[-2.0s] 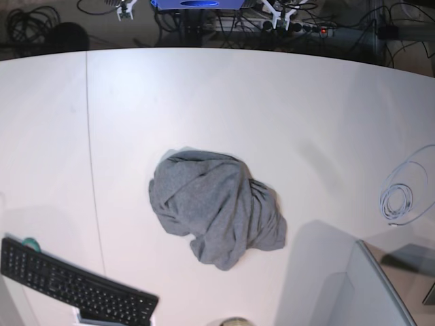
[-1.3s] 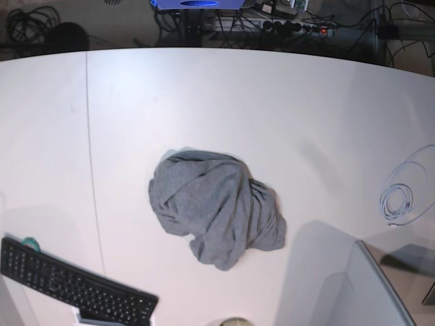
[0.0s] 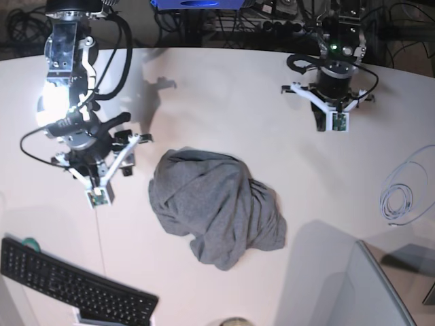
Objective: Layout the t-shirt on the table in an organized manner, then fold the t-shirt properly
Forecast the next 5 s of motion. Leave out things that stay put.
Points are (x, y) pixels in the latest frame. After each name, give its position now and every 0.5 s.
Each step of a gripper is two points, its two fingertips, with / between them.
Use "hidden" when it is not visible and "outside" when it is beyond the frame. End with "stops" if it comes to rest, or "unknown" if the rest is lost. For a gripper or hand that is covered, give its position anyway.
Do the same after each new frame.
grey t-shirt: (215, 207) (215, 207) (215, 207) (215, 207) (215, 207) (215, 206) (214, 203) (210, 199) (185, 190) (163, 187) (167, 183)
robot's left gripper: (320, 129)/(319, 129) (384, 103)/(384, 103) (378, 88)/(378, 88) (374, 87)/(374, 87) (372, 83)/(372, 83) (373, 84)/(373, 85) (373, 84)/(373, 84) (307, 158)/(307, 158) (277, 168)/(277, 168) (301, 156)/(301, 156) (204, 194)/(204, 194)
robot's right gripper: (127, 176)/(108, 179) (220, 195)/(194, 210) (232, 190)/(206, 203) (215, 184)/(212, 185) (215, 173)/(209, 176) (226, 159)/(208, 180) (210, 156)/(209, 157) (143, 174)/(141, 175) (76, 208)/(75, 208) (71, 209)/(44, 213) (122, 201)/(94, 212)

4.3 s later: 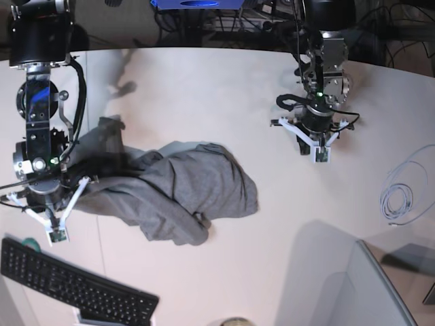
grey t-shirt: (164, 186) (160, 187) (177, 178) (194, 168) (196, 166) (196, 167) (195, 170) (184, 171) (172, 179) (167, 188) (167, 192)
robot's left gripper: (304, 152)/(304, 152) (227, 190)/(227, 190) (234, 166)/(234, 166) (276, 154)/(275, 154) (273, 153)/(273, 153) (276, 148)/(276, 147) (275, 154)/(275, 154) (253, 167)/(253, 167) (275, 148)/(275, 148) (278, 147)/(278, 147) (254, 155)/(253, 155)
robot's right gripper: (59, 212)/(54, 213) (101, 200)/(73, 208) (150, 216)/(125, 231) (252, 160)/(236, 184) (220, 175)/(206, 192) (200, 197)/(199, 199) (138, 231)/(136, 233) (111, 181)/(109, 183) (117, 243)/(115, 245) (161, 275)/(151, 282) (113, 223)/(83, 236)

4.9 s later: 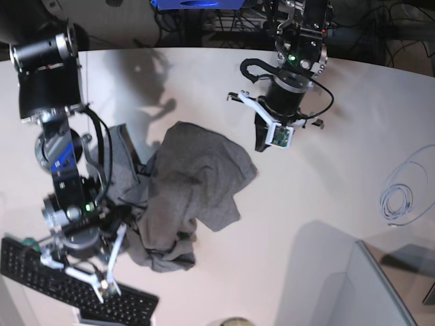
grey t-shirt: (167, 192) (166, 193) (184, 189) (209, 177) (207, 170) (207, 171) (208, 171) (194, 169) (175, 169) (167, 177) (160, 177)
robot's left gripper: (259, 148)/(259, 148) (231, 166)/(231, 166) (252, 163)/(252, 163) (317, 169)/(317, 169) (256, 165)/(255, 165) (299, 146)/(299, 146) (282, 133)/(282, 133) (249, 145)/(249, 145) (288, 217)/(287, 217) (293, 205)/(293, 205) (340, 131)/(340, 131)
robot's right gripper: (115, 269)/(84, 281) (144, 153)/(118, 166) (111, 158)/(107, 159) (90, 165)/(86, 166) (75, 159)/(70, 161) (141, 156)/(114, 171) (119, 151)/(118, 151) (105, 140)/(104, 140) (85, 137)/(84, 137) (53, 164)/(29, 171) (129, 134)/(106, 147)

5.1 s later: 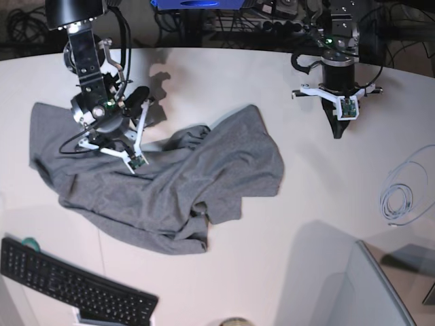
grey t-shirt: (159, 177) (157, 174) (153, 171) (145, 167) (139, 165) stops
robot's left gripper: (335, 134)/(335, 134) (237, 116)/(237, 116) (223, 171)/(222, 171) (234, 228)/(234, 228) (262, 132)/(262, 132) (224, 143)/(224, 143) (154, 133)/(154, 133) (169, 126)/(161, 116) (151, 164)/(137, 137) (172, 124)/(158, 98) (175, 148)/(160, 124)
robot's right gripper: (138, 134)/(115, 147) (137, 146)/(129, 151) (142, 108)/(140, 110) (79, 117)/(77, 119) (61, 101)/(58, 103) (64, 91)/(62, 93) (64, 91)/(61, 93) (64, 92)/(62, 94) (70, 91)/(67, 93) (68, 92)/(66, 94) (67, 95)/(65, 97)

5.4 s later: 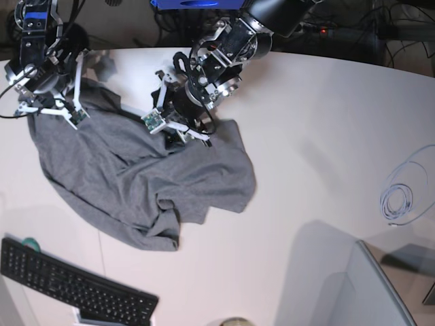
grey t-shirt: (139, 164) (144, 164) (140, 190) (156, 274) (173, 232) (185, 177) (185, 173) (185, 168) (179, 168) (167, 164) (164, 162)
robot's left gripper: (167, 138)/(156, 120) (207, 140)/(207, 140) (223, 226)/(222, 226) outside (251, 144)/(250, 144) (239, 95)/(234, 92) (241, 117)/(218, 101) (249, 174)/(248, 174) (255, 151)/(255, 151) (222, 176)/(221, 175) (240, 213)/(240, 213)
robot's right gripper: (67, 95)/(65, 97) (67, 103)/(65, 105) (66, 201)/(64, 203) outside (69, 146)/(67, 148) (62, 111)/(43, 123) (44, 122)/(32, 128) (72, 114)/(71, 114) (51, 161)/(50, 161) (9, 189)/(8, 190) (102, 105)/(101, 106)

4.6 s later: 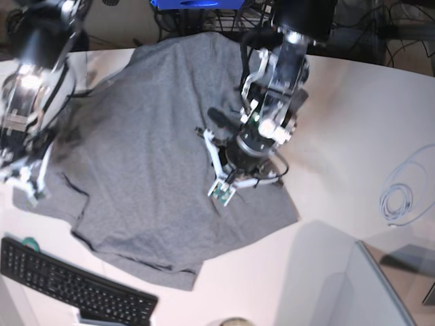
grey t-shirt: (164, 163) (164, 162) (162, 153) (156, 151) (151, 153) (155, 157) (166, 161) (169, 162) (169, 162) (167, 163) (159, 170)
robot's left gripper: (222, 181)/(222, 181) (254, 198)/(254, 198) (269, 136)/(269, 136) (239, 153)/(239, 153) (237, 206)/(237, 206) (257, 174)/(257, 174) (255, 216)/(255, 216) (321, 167)/(321, 167) (307, 122)/(274, 121) (261, 128)/(260, 128) (225, 190)/(224, 190)
robot's right gripper: (30, 166)/(29, 167) (99, 99)/(98, 100) (68, 140)/(67, 141) (56, 183)/(55, 184) (83, 96)/(81, 97) (78, 116)/(76, 116) (70, 138)/(69, 139) (65, 124)/(63, 125) (77, 114)/(76, 115) (81, 109)/(80, 110) (93, 106)/(91, 107)

